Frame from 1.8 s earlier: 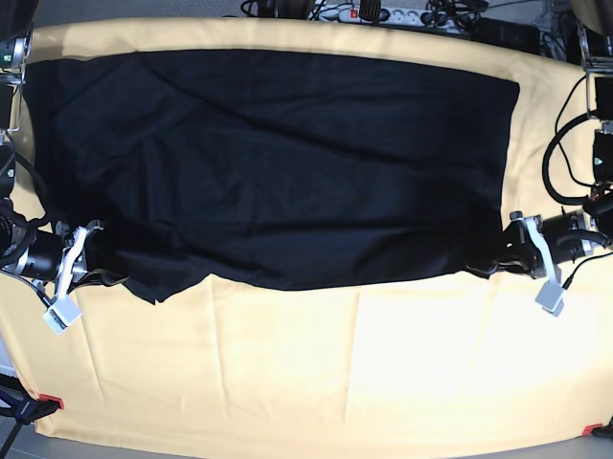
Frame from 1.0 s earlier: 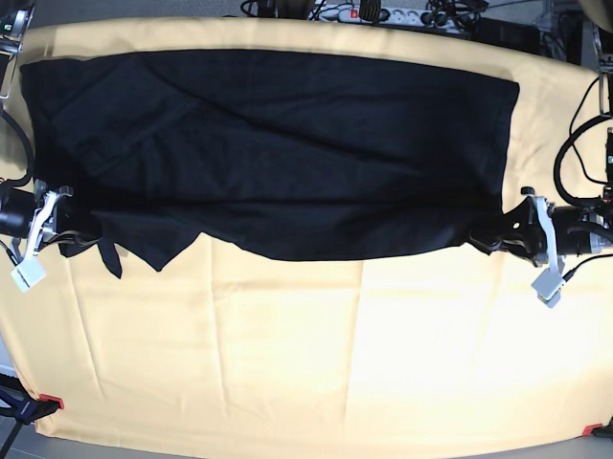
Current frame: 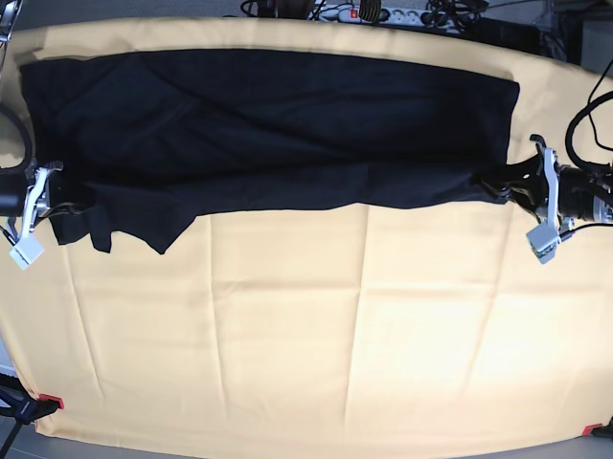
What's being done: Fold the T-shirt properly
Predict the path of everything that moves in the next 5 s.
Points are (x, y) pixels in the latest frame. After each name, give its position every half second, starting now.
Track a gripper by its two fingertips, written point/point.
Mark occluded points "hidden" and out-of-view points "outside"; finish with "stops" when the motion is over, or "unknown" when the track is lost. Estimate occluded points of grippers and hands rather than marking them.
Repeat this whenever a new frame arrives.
robot's left gripper: (474, 176)/(474, 175) (495, 178)/(495, 176) (495, 155)/(489, 144) (500, 140)/(486, 117) stops
robot's right gripper: (96, 208)/(95, 209) (92, 198)/(90, 199) (96, 182)/(95, 183) (101, 192)/(85, 203) (97, 204)/(90, 206) (126, 205)/(124, 207) (153, 140)/(151, 142) (143, 111)/(141, 113) (136, 90)/(134, 92) (144, 101)/(142, 104) (128, 101)/(127, 103)

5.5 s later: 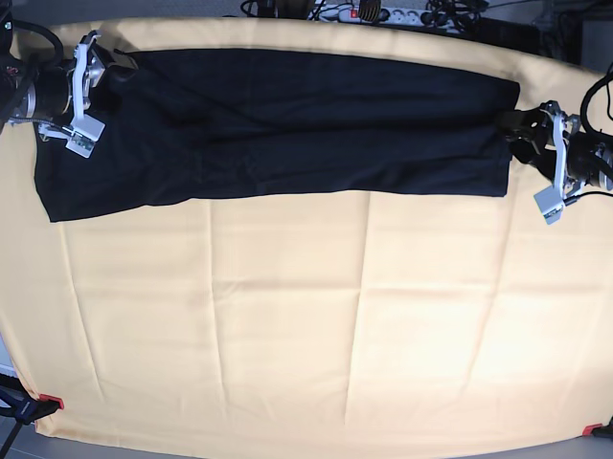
robot's left gripper: (500, 141)/(486, 118) (500, 141)/(486, 118) (511, 194)/(496, 169) (573, 230)/(549, 218) (536, 141)/(515, 137) (534, 145)/(513, 142) (506, 137)/(485, 132) (494, 143)/(473, 140) (476, 144)/(457, 142) (476, 144)/(462, 142) (505, 152)/(481, 152)
robot's right gripper: (139, 72)/(121, 101) (121, 148)/(120, 150) (120, 144)/(119, 144) (117, 137)/(116, 137) stops

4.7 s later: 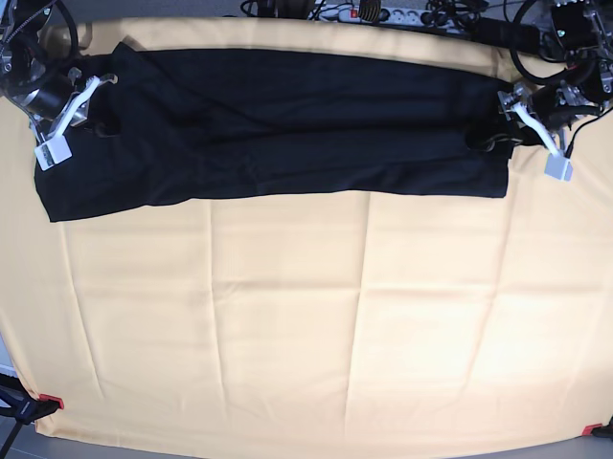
black T-shirt: (264, 128) (264, 128) (264, 128) (264, 128) (265, 128) (270, 129) (314, 142) (313, 142) (307, 142) (277, 141) (247, 140)
robot's left gripper: (480, 146)/(458, 144) (525, 150)/(500, 152) (497, 151)/(471, 150) (469, 146)/(444, 144) (456, 143)/(439, 140) (468, 153)/(466, 153) (527, 174)/(525, 174) (522, 178)/(521, 178) (502, 173)/(501, 173) (425, 170)/(423, 169) (352, 158)/(351, 156)
robot's right gripper: (119, 136)/(118, 137) (120, 136)/(119, 136) (121, 137)/(120, 137) (121, 136)/(120, 137) (121, 136)/(120, 137) (121, 135)/(120, 136) (130, 143)/(129, 143) (157, 146)/(156, 147) (157, 148)/(156, 149) (161, 146)/(160, 147) (161, 145)/(160, 146)

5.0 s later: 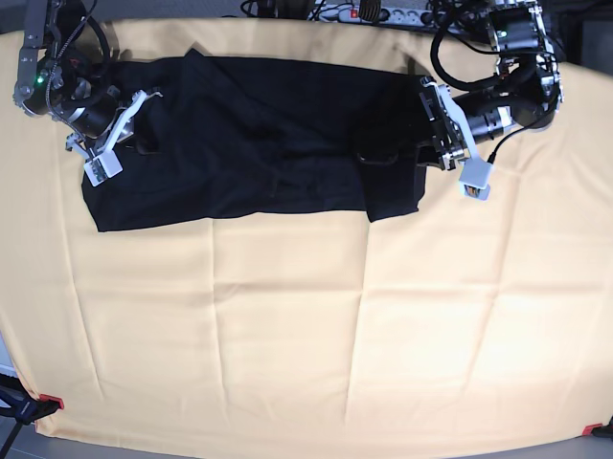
black T-shirt: (247, 140) (245, 139) (245, 139) (244, 139) (241, 139) (241, 139) (241, 139) (242, 138) (238, 140) (209, 154) (196, 164)
robot's left gripper: (352, 158)/(351, 156) (353, 175)/(339, 150) (349, 169)/(349, 168) (366, 167)/(365, 166) (342, 152)/(342, 152) (350, 152)/(349, 152) (351, 151)/(350, 151) (350, 151)/(350, 151) (350, 151)/(349, 151) (432, 194)/(407, 184) (473, 190)/(448, 182)
robot's right gripper: (161, 145)/(160, 146) (161, 144)/(160, 145) (161, 144)/(160, 145) (131, 189)/(130, 190) (99, 173)/(72, 175) (98, 148)/(75, 149) (112, 141)/(89, 140) (156, 134)/(137, 138) (147, 142)/(144, 143) (118, 172)/(116, 173) (47, 207)/(43, 207)

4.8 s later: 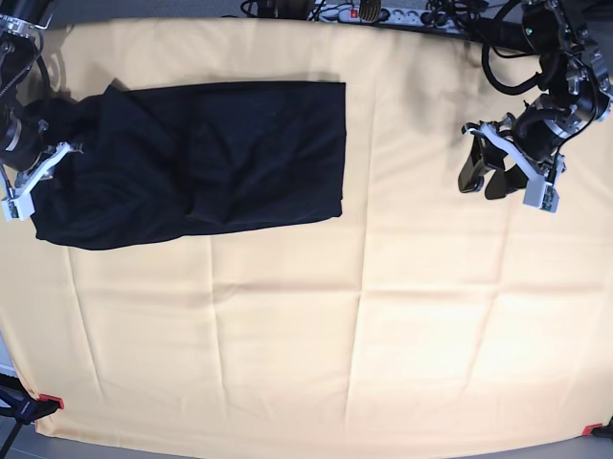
black T-shirt: (192, 163) (203, 167) (227, 171) (251, 165) (262, 161) (264, 161) (264, 161) (264, 161) (264, 165) stops
robot's left gripper: (475, 198)/(450, 190) (473, 188)/(448, 180) (472, 188)/(447, 180) (470, 189)/(446, 181) (470, 188)/(446, 180) (404, 153)/(404, 153) (286, 69)/(285, 68) (249, 85)/(248, 85) (276, 104)/(276, 104) stops
robot's right gripper: (75, 187)/(72, 187) (123, 212)/(120, 213) (238, 171)/(235, 173) (332, 141)/(306, 176) (348, 141)/(323, 184) (246, 214)/(244, 216) (207, 262)/(206, 263) (213, 279)/(212, 280) (188, 261)/(187, 262) (212, 288)/(211, 289) (208, 237)/(207, 238)

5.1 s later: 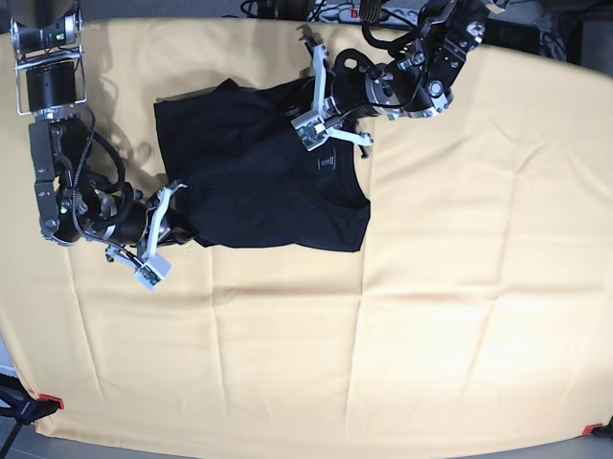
black T-shirt: (264, 166) (270, 160) (276, 170) (275, 157) (275, 146) (282, 139) (293, 158) (299, 146) stops
robot's left gripper: (276, 102)/(275, 102) (297, 105)/(297, 105) (336, 126)/(336, 126) (325, 91)/(325, 91) (326, 93)/(326, 93) (347, 136)/(347, 136) (372, 196)/(372, 196) (362, 237)/(362, 236) (371, 269)/(370, 268) (407, 194)/(407, 193) (389, 209)/(389, 209)
robot's right gripper: (201, 232)/(200, 233) (207, 184)/(206, 185) (180, 177)/(179, 178) (223, 243)/(222, 244) (230, 210)/(229, 211) (218, 158)/(217, 159) (218, 130)/(217, 131) (228, 108)/(227, 109) (189, 127)/(188, 128) (218, 108)/(194, 128) (224, 94)/(202, 112)

